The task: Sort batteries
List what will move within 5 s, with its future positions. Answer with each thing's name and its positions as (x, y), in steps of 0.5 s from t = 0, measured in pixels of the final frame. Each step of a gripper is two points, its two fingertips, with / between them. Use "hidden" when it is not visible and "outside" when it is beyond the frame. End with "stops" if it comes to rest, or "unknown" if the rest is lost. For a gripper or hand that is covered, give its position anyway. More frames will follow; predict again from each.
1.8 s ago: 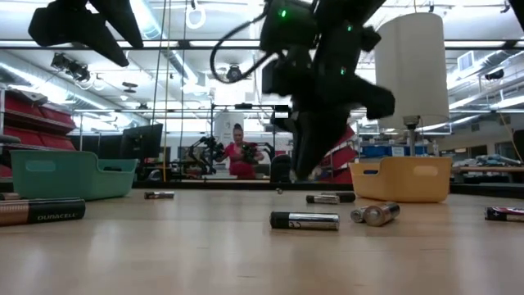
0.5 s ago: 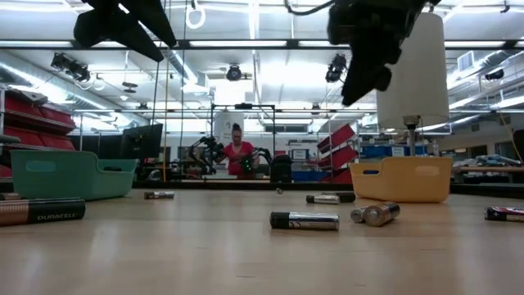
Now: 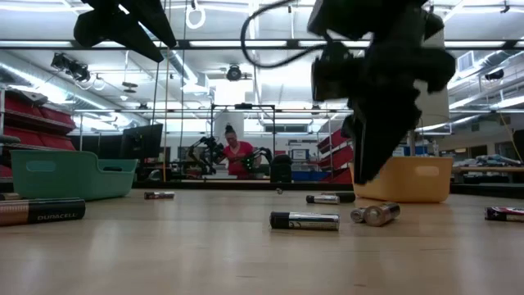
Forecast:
small silver and black battery: (323, 199) (323, 199) (323, 199) (323, 199) (324, 179) (350, 151) (386, 138) hidden hidden hidden hidden
copper and black battery: (338, 197) (336, 197) (327, 196) (315, 195) (306, 194) stops
robot's left gripper: (162, 60)/(174, 46) (161, 61)/(173, 47) (160, 62)/(172, 48) (158, 63)/(170, 48) (156, 64)/(167, 49) (151, 68)/(162, 55) (153, 67)/(164, 54) (161, 61)/(173, 51) stops
robot's right gripper: (364, 178)/(358, 182) (342, 190)/(340, 191) (323, 184)/(323, 185) (317, 207)/(317, 206) (320, 202)/(320, 202) (355, 130)/(355, 130) (370, 100)/(372, 108) (475, 94)/(455, 111) (514, 177)/(486, 179) (520, 190)/(505, 194) (494, 190)/(481, 194)

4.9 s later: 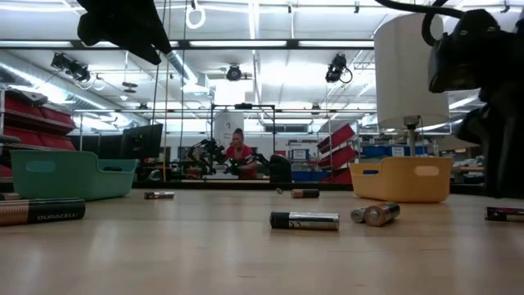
small silver and black battery: (509, 215) hidden hidden hidden hidden hidden hidden hidden hidden (489, 217) (459, 214)
small silver and black battery: hidden hidden hidden hidden (510, 208) (492, 206) stops
small silver and black battery: hidden hidden hidden hidden hidden hidden hidden hidden (522, 217) (479, 211) (454, 208)
robot's left gripper: (159, 63)/(170, 52) (160, 63)/(170, 52) (158, 64)/(168, 53) (158, 64)/(168, 53) (156, 65)/(164, 54) (158, 64)/(166, 54) (156, 65)/(163, 54) (155, 65)/(163, 54) (159, 67)/(168, 57) (201, 40)/(210, 22) (249, 9)/outside
robot's right gripper: (504, 191)/(490, 195) (491, 214)/(478, 216) (493, 221)/(487, 221) (478, 217)/(476, 217) outside outside outside outside outside (312, 41)/(312, 46) outside

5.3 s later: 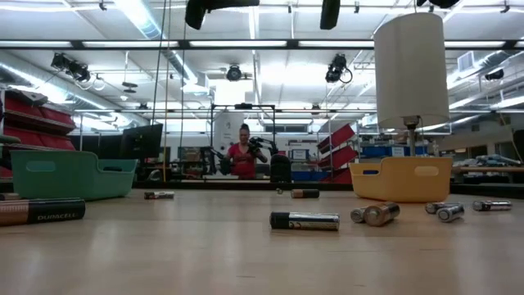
small silver and black battery: (450, 213) (452, 213) (463, 215) (487, 217) (478, 216) (468, 215) stops
robot's left gripper: (259, 3)/outside (279, 2)/outside outside (269, 9)/(272, 3) (108, 119)/(113, 119) (86, 150)/(95, 151) (150, 77)/(156, 58) (29, 146)/(39, 127) (25, 187)/(35, 184) (39, 201)/(49, 200) (25, 231)/(30, 232)
robot's right gripper: outside outside outside outside (313, 35)/(315, 50) (297, 28)/(298, 43) (302, 41)/(304, 54) (301, 44)/(303, 57) (295, 37)/(297, 50) (297, 30)/(299, 44) (297, 21)/(298, 37)

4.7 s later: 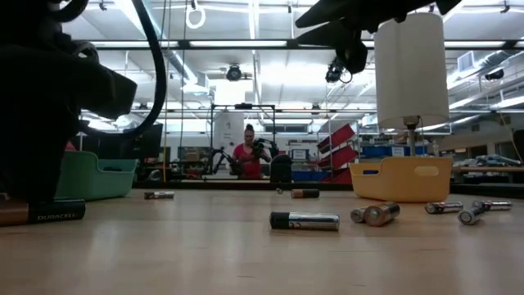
copper and black battery: hidden hidden (69, 196) (161, 165) (278, 52) (298, 18) (298, 24) (298, 24) (300, 31) (299, 23) (296, 20)
robot's left gripper: (33, 215)/(42, 216) (25, 230)/(28, 231) (70, 204)/(74, 204) (171, 167)/(178, 163) (282, 54)/(287, 47) (302, 19)/(304, 11) (302, 21)/(304, 13) (301, 18)/(304, 10) (293, 43)/(303, 19) (294, 21)/outside (297, 14)/outside
robot's right gripper: (297, 25)/(298, 40) (297, 21)/(298, 37) (295, 19)/(296, 35) (299, 30)/(301, 46) (312, 44)/(314, 66) (294, 28)/(298, 47) (290, 20)/(293, 39) (288, 17)/(289, 28) (292, 29)/(292, 35) (290, 18)/(290, 24) (289, 4)/(289, 11)

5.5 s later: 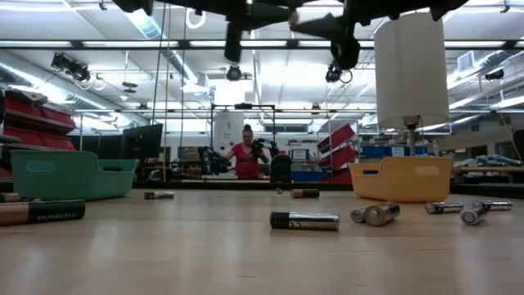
small silver and black battery: (475, 215) (475, 215) (475, 215) (475, 215) (475, 215) (481, 214) (491, 213) (514, 211) hidden hidden hidden
robot's left gripper: (298, 10)/(300, 3) (127, 123)/(129, 123) (93, 145)/(102, 146) (221, 101)/(231, 88) (239, 118)/(251, 104) (238, 118)/(250, 102) (234, 118)/(248, 99) (231, 119)/(245, 99) (234, 119)/(245, 100) (230, 118)/(240, 97) (228, 119)/(239, 98)
robot's right gripper: (290, 1)/(291, 27) (301, 25)/(304, 55) (296, 24)/(299, 46) (382, 71)/(371, 91) (519, 127)/(474, 139) (485, 184)/(438, 185) (510, 224)/(462, 219) (492, 157)/(458, 166) outside outside outside

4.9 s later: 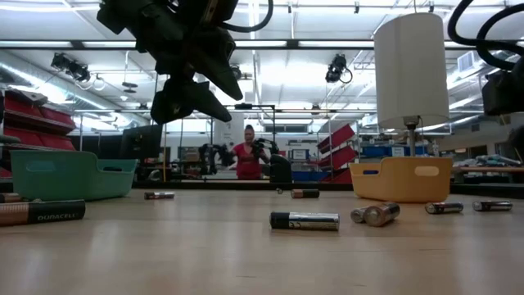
small silver and black battery: hidden (509, 179) (455, 147) hidden hidden hidden hidden hidden hidden hidden hidden
small silver and black battery: (492, 206) (492, 206) (492, 206) (492, 206) (492, 206) (492, 206) (492, 206) (489, 202) (484, 196) (444, 164) hidden
robot's left gripper: (228, 119)/(239, 98) (229, 117)/(240, 96) (233, 115)/(244, 94) (240, 106)/(253, 82) (235, 103)/(246, 77) (254, 85)/(264, 58) (253, 87)/(263, 60) (252, 88)/(264, 61) (253, 87)/(265, 59) (260, 82)/(271, 55) (209, 81)/(219, 56)
robot's right gripper: outside outside (447, 145)/(445, 145) (395, 137)/(395, 137) (466, 120)/(452, 126) (493, 176)/(479, 177) (516, 194)/(490, 193) (506, 218)/(482, 214) (485, 212)/(481, 212) (398, 137)/(397, 137) (375, 127)/(377, 127)

